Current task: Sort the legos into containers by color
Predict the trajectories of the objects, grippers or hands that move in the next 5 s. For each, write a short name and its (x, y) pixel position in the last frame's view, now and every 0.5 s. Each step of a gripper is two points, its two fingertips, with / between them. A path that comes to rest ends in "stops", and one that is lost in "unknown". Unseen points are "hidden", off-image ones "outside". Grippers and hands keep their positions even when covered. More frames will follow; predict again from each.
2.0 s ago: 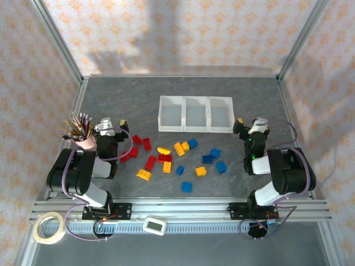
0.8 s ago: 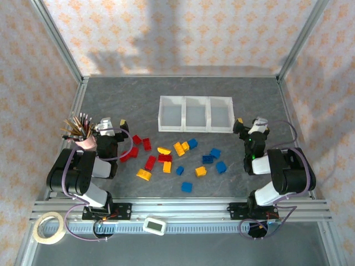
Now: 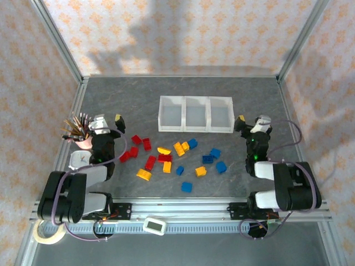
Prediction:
blue square lego brick: (215, 153) (215, 153) (215, 153) (215, 153) (215, 153) (215, 153) (215, 153) (216, 154) (210, 141) (184, 119) hidden
robot's left gripper: (96, 120)/(116, 115) (93, 121)/(111, 113) (104, 124)/(118, 115) (128, 132)/(141, 125) (153, 137)/(168, 134) (161, 138)/(176, 135) (162, 136)/(177, 133) (162, 136)/(177, 132) (160, 134)/(176, 131) (147, 129)/(164, 124) (138, 127)/(155, 121)
robot's right gripper: (243, 116)/(262, 122) (247, 106)/(263, 116) (233, 114)/(248, 124) (221, 126)/(238, 134) (207, 139)/(225, 144) (204, 145)/(221, 147) (209, 147)/(223, 151) (213, 149)/(221, 152) (209, 140)/(216, 142) (185, 117)/(192, 118) (168, 106)/(175, 106)

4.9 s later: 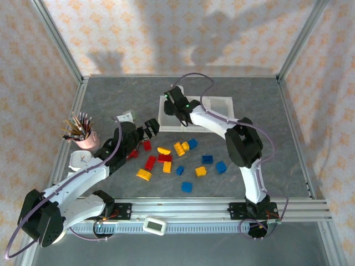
blue square lego brick: (192, 144) (192, 144) (192, 144) hidden hidden hidden hidden hidden (187, 119) hidden hidden
robot's left gripper: (138, 127)/(155, 121) (139, 128)/(156, 122) (146, 126)/(164, 124) (170, 130)/(186, 133) (185, 136)/(197, 141) (189, 138)/(199, 144) (190, 142)/(198, 146) (193, 141)/(197, 144) (188, 125)/(194, 127) (173, 107)/(178, 107) (173, 103)/(178, 102)
robot's right gripper: (168, 106)/(175, 106) (165, 102)/(177, 101) (180, 107)/(198, 107) (203, 128)/(222, 131) (209, 143)/(226, 147) (211, 143)/(228, 149) (211, 143)/(227, 149) (211, 143)/(227, 149) (210, 136)/(226, 141) (200, 129)/(215, 133) (196, 124)/(211, 127)

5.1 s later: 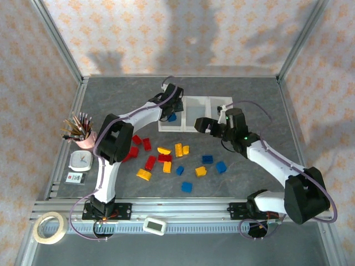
robot's left gripper: (172, 104)/(178, 103) (171, 104)/(179, 102) (177, 110)/(187, 109) (188, 140)/(200, 141) (197, 154)/(209, 154) (207, 154)/(219, 155) (205, 155)/(217, 157) (195, 155)/(207, 157) (193, 155)/(206, 157) (197, 157)/(206, 158) (198, 156)/(204, 157)
robot's right gripper: (196, 123)/(211, 126) (196, 118)/(210, 122) (203, 125)/(219, 129) (215, 142)/(231, 149) (220, 145)/(236, 154) (221, 145)/(237, 154) (225, 146)/(241, 156) (225, 146)/(242, 156) (225, 146)/(242, 156) stops

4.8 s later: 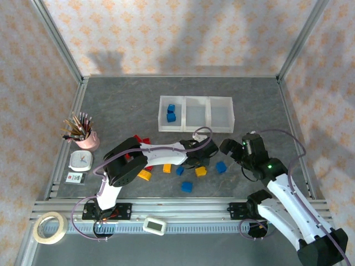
dark blue lego brick: hidden (201, 160) hidden hidden (177, 112) stops
blue square lego brick: (221, 167) (221, 167) (221, 167) (221, 167) (221, 167) (221, 167) (221, 167) (221, 167) (221, 167) hidden (211, 149)
robot's left gripper: (198, 157)/(205, 158) (198, 153)/(204, 154) (180, 123)/(186, 122) (167, 105)/(174, 104) (168, 103)/(178, 103) (177, 116)/(189, 117) (201, 145)/(212, 152) (215, 161)/(224, 170) (218, 162)/(228, 172) (219, 163)/(225, 169) (214, 152)/(220, 157)
robot's right gripper: (224, 145)/(240, 155) (222, 145)/(238, 155) (212, 133)/(227, 141) (207, 129)/(221, 135) (207, 126)/(222, 132) (213, 128)/(229, 135) (226, 141)/(243, 151) (234, 147)/(250, 160) (236, 149)/(251, 162) (236, 149)/(251, 162) (233, 145)/(249, 158)

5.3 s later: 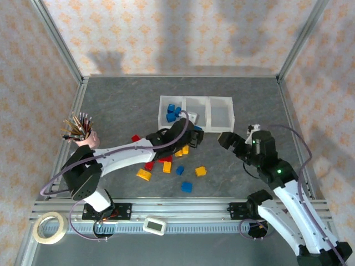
blue square lego brick: (197, 131) hidden hidden hidden hidden (175, 121) (175, 121) (175, 121) (175, 121) (175, 121) hidden
robot's left gripper: (194, 130)/(201, 132) (169, 112)/(177, 111) (167, 116)/(176, 116) (164, 115)/(175, 115) (166, 132)/(178, 131) (169, 161)/(181, 161) (174, 167)/(186, 168) (177, 167)/(187, 168) (179, 168)/(184, 169) (179, 160)/(184, 160) (168, 121)/(173, 120)
robot's right gripper: (221, 137)/(235, 146) (207, 131)/(221, 137) (206, 129)/(219, 135) (205, 130)/(219, 136) (197, 141)/(212, 144) (198, 154)/(213, 156) (199, 158)/(214, 160) (199, 158)/(214, 160) (199, 158)/(214, 159) (199, 152)/(214, 155) (195, 137)/(210, 140)

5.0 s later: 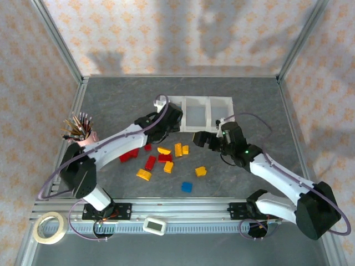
robot's left gripper: (168, 121)/(173, 121) (165, 113)/(172, 113) (164, 113)/(173, 113) (172, 132)/(181, 132) (180, 164)/(194, 165) (179, 180)/(195, 182) (182, 182)/(191, 183) (179, 166)/(188, 167) (164, 113)/(172, 112) (163, 102)/(173, 101) (160, 106)/(173, 104)
robot's right gripper: (195, 137)/(210, 140) (199, 132)/(214, 136) (201, 130)/(216, 135) (204, 136)/(220, 140) (208, 153)/(224, 158) (209, 154)/(224, 161) (209, 154)/(224, 161) (206, 149)/(221, 155) (199, 135)/(214, 139) (197, 130)/(213, 134) (198, 135)/(214, 138)

